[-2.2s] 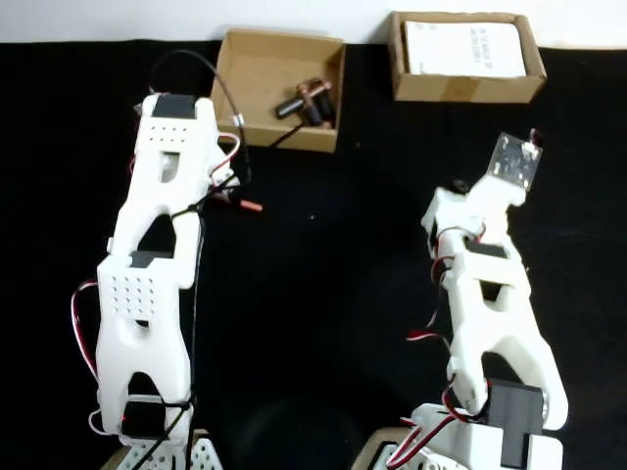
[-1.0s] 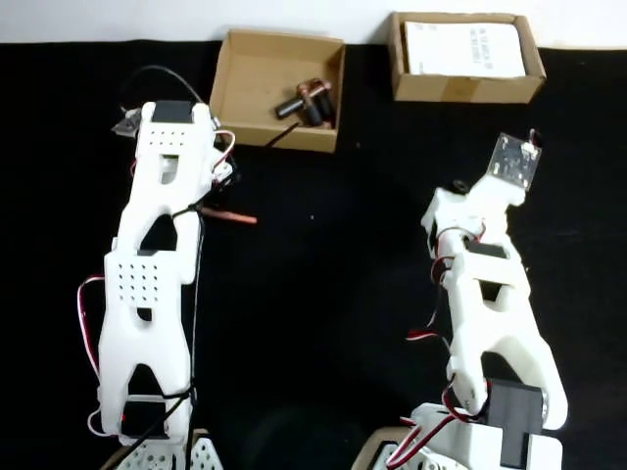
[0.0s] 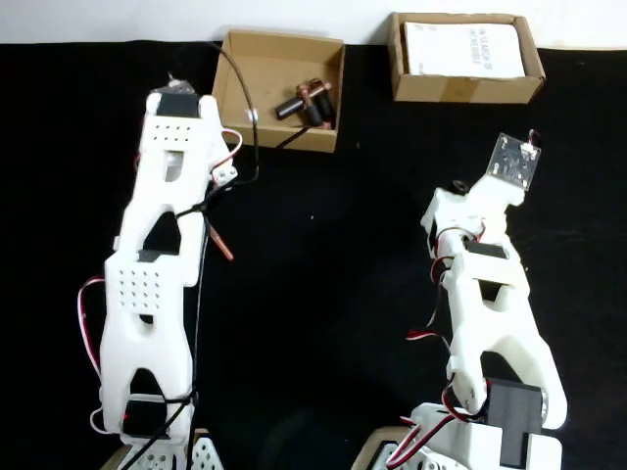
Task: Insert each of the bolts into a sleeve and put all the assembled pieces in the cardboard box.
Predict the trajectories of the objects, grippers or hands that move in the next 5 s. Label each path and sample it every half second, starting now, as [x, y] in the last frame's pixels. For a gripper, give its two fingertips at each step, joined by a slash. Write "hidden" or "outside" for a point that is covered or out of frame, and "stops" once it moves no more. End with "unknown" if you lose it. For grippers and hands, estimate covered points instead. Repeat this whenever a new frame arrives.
copper bolt: [212, 234] [212, 234] [212, 234] [211, 237] [221, 216] [211, 190] [214, 175] [268, 181] [297, 192] [300, 195] [317, 208]
black sleeve: [458, 192] [458, 192] [458, 192] [458, 192] [456, 185] [398, 205] [320, 247] [303, 254] [309, 248] stops
left gripper: [191, 210]/[216, 201] [187, 216]/[214, 206] [183, 223]/[212, 211] [193, 225]/[211, 217] [215, 202]/[227, 200] [205, 182]/[219, 183] [205, 167]/[223, 172] [259, 171]/[276, 178] [288, 184]/[305, 191] [291, 187]/[308, 195] [310, 200]/[325, 209]
right gripper: [448, 192]/[467, 198] [448, 192]/[467, 198] [448, 192]/[467, 198] [448, 192]/[467, 198] [442, 184]/[465, 191] [381, 207]/[408, 207] [304, 253]/[330, 243] [288, 261]/[312, 248] [295, 255]/[317, 241] stops

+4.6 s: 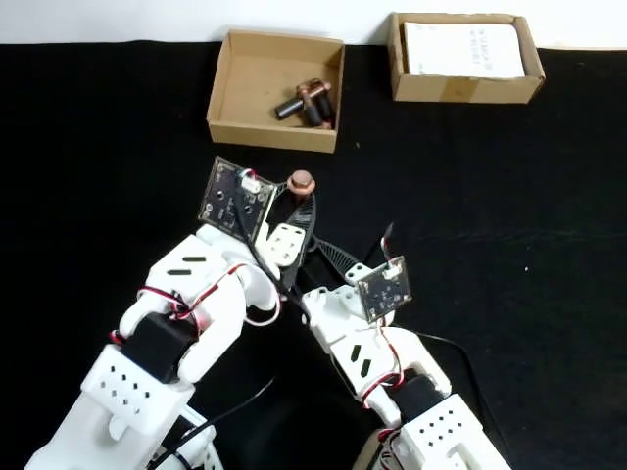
copper bolt: [301, 196] [317, 208] [315, 215] [309, 238] [327, 243] [353, 172] [329, 106] [298, 99] [288, 102] [295, 114] hidden
black sleeve: [308, 248] [310, 248] [308, 248] [309, 247] [327, 250] [352, 179] [328, 113] [298, 105] [288, 107] [291, 114] hidden
left gripper: [292, 187]/[309, 196] [309, 200]/[325, 209] [306, 208]/[322, 217] [287, 228]/[307, 237] [236, 205]/[282, 218] [138, 230]/[177, 232] [141, 262]/[168, 258] [146, 268]/[171, 262] stops
right gripper: [294, 255]/[316, 241] [296, 255]/[319, 241] [294, 255]/[317, 241] [296, 254]/[319, 240] [310, 249]/[338, 237] [334, 169]/[365, 165] [311, 105]/[339, 104] [285, 99]/[310, 96] [275, 102]/[299, 98] [271, 101]/[305, 99] [274, 83]/[309, 79]

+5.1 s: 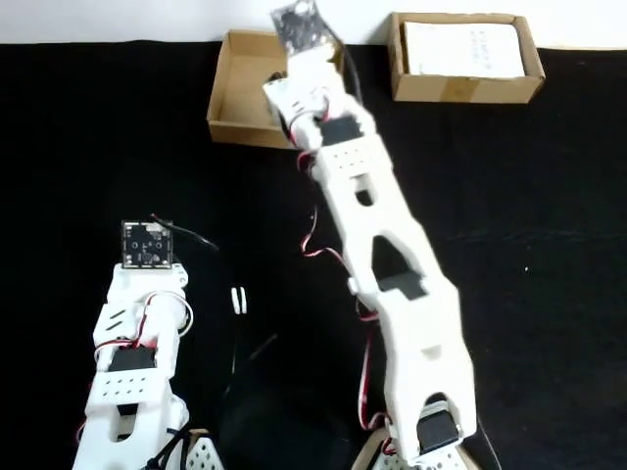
left gripper: [147, 267]/[171, 261] [174, 272]/[192, 273] [182, 282]/[195, 284] [187, 291]/[197, 293] [187, 294]/[198, 296] [188, 300]/[199, 302] [188, 305]/[199, 307] stops
right gripper: [275, 78]/[310, 74] [359, 161]/[394, 159] [410, 260]/[442, 260] [395, 301]/[424, 299] [385, 301]/[411, 297] [385, 309]/[409, 305] stops

